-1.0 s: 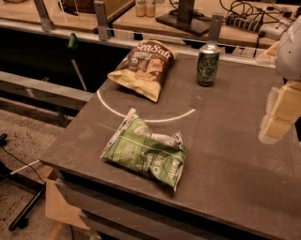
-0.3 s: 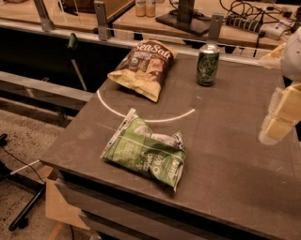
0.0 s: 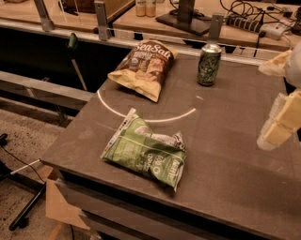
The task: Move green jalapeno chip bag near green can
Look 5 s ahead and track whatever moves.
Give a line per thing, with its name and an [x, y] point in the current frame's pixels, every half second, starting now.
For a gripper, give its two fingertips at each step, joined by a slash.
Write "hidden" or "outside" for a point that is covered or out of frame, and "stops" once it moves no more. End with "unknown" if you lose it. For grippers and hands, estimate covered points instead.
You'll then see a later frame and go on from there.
green jalapeno chip bag: [146, 150] [146, 150] [146, 150] [146, 150] [146, 150] [144, 147] [142, 145] [149, 134] [175, 108] [222, 99] [248, 93]
robot gripper: [263, 145]/[261, 68] [260, 157]/[266, 79] [253, 158]/[265, 80] [237, 162]/[254, 88] [209, 170]/[234, 100] [186, 166]/[203, 109] [163, 162]/[172, 119] [156, 149]/[160, 118] [180, 116]/[186, 97] [224, 108]/[232, 91] [248, 101]/[255, 87]

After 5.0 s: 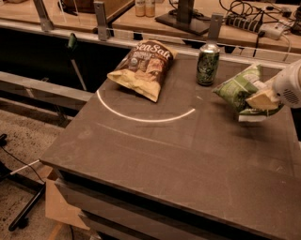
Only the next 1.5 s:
green jalapeno chip bag: [248, 93] [234, 88] [229, 87] [229, 88]
robot gripper: [248, 101]/[255, 87] [233, 93]/[240, 82] [227, 92]/[234, 81] [226, 93]/[234, 82]

